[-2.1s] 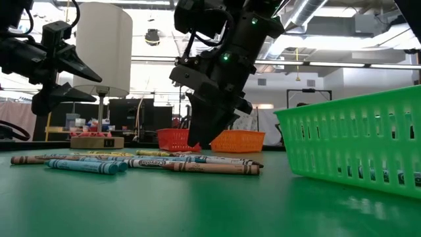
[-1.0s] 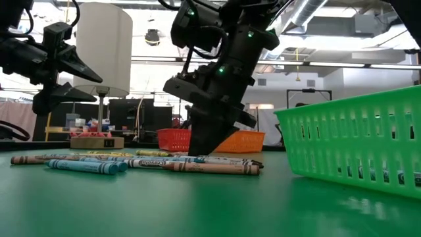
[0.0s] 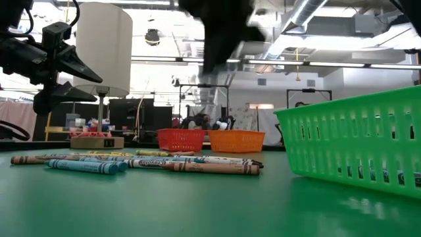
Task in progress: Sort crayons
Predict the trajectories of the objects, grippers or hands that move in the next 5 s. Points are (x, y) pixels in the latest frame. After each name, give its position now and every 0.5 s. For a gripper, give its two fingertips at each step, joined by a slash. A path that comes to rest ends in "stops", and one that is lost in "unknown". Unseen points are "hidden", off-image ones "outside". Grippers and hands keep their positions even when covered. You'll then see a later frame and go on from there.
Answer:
teal crayon: (214, 70) (276, 89) (338, 108) (388, 120) (387, 103) (386, 86) (386, 76) (387, 97) (388, 118) (385, 150) (383, 173)
robot's right gripper: (211, 73)/(211, 73) (321, 8)/(321, 8) (417, 56)/(417, 56) (409, 129)/(409, 129) (379, 134)/(379, 134) (398, 124)/(398, 124) (393, 69)/(393, 69) (378, 85)/(378, 85) (387, 126)/(389, 127) (380, 119)/(388, 124) (247, 47)/(252, 54)

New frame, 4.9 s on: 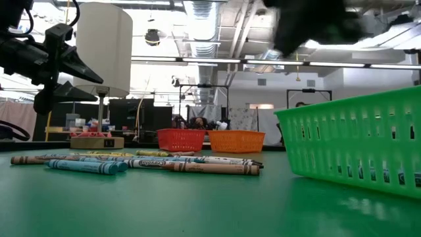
yellow crayon: (153, 153) (153, 153) (153, 153) (153, 153) (153, 153) (153, 153) (153, 153) (153, 153) (151, 153) (146, 154) (140, 155)
tan crayon: (182, 154) (182, 154) (182, 154) (182, 154) (182, 154) (182, 154) (182, 154) (182, 154) (186, 154) (192, 155) (197, 155)
tan crayon: (184, 154) (184, 154) (184, 154) (184, 154) (184, 154) (184, 154) (184, 154) (184, 154) (189, 154) (197, 155) (204, 155)
robot's left gripper: (99, 98)/(104, 83) (99, 99)/(104, 83) (98, 101)/(103, 85) (95, 109)/(100, 93) (95, 109)/(100, 94) (97, 107)/(104, 94) stops
robot's right gripper: (278, 45)/(284, 53) (191, 79)/(195, 81) (155, 107)/(159, 108) (148, 134)/(153, 134) (152, 140)/(159, 139) (153, 141)/(160, 141) (155, 146)/(162, 145) (148, 141)/(155, 140) (147, 156)/(154, 155) (144, 151)/(151, 151) (137, 143)/(144, 143)

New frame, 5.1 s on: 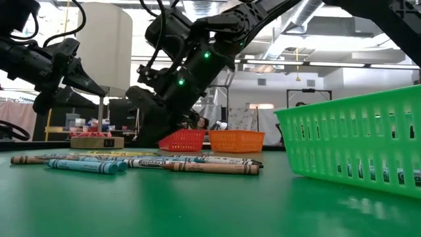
teal crayon: (147, 155) (147, 155) (148, 155) (149, 155) (157, 115) (247, 80) (349, 71) (389, 99) (389, 145) (389, 170) (389, 170)
robot's right gripper: (137, 143)/(144, 142) (135, 149)/(142, 149) (141, 154)/(148, 154) (149, 156)/(149, 156) (159, 111)/(160, 111) (250, 76)/(250, 76) (404, 53)/(404, 53) (405, 102)/(405, 102) outside outside (252, 62)/(259, 64)

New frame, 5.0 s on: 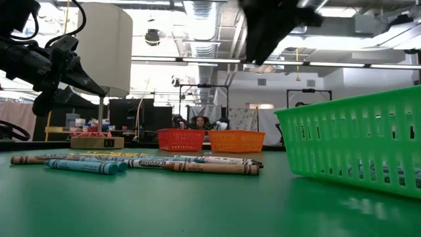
tan crayon: (199, 155) (199, 155) (199, 155) (199, 155) (199, 155) (199, 155) (199, 155) (197, 155) (196, 155) (196, 137) (196, 120)
tan crayon: (205, 155) (205, 155) (205, 155) (205, 155) (205, 155) (205, 155) (233, 157) (274, 159) hidden hidden hidden
robot's right gripper: (252, 62)/(259, 64) (222, 124)/(228, 126) (210, 134)/(215, 136) (209, 132)/(215, 134) (199, 124)/(205, 126) (201, 145)/(206, 146) (199, 152)/(205, 153) (192, 141)/(197, 143) (189, 147)/(201, 149) (195, 165)/(204, 165) (194, 153)/(194, 153)

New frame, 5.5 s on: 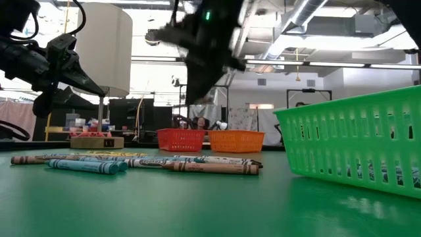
tan crayon: (196, 102) (210, 111) (225, 120) (239, 128) hidden hidden hidden hidden hidden hidden hidden
robot's right gripper: (191, 104)/(192, 104) (220, 90)/(220, 90) (236, 109)/(237, 109) (238, 129)/(238, 129) (236, 134)/(237, 134) (229, 127)/(235, 125) (255, 83)/(259, 83) (319, 99)/(330, 95) (369, 141)/(389, 138) (373, 170)/(395, 170) (382, 170)/(383, 170)

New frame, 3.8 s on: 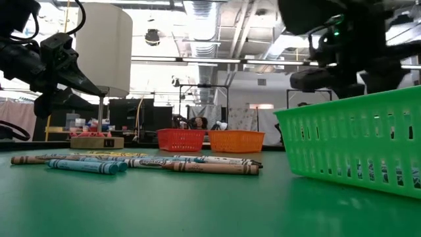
tan crayon: hidden hidden hidden hidden (274, 128) (246, 118) hidden hidden hidden hidden hidden
robot's right gripper: (362, 124)/(379, 119) (374, 163)/(396, 162) (382, 171)/(388, 171) (361, 161)/(361, 161) (296, 134)/(296, 134) (228, 117)/(229, 117) (235, 107)/(235, 107) (238, 129)/(238, 129) (230, 130)/(235, 131) (191, 101)/(196, 102) (127, 96)/(130, 95)

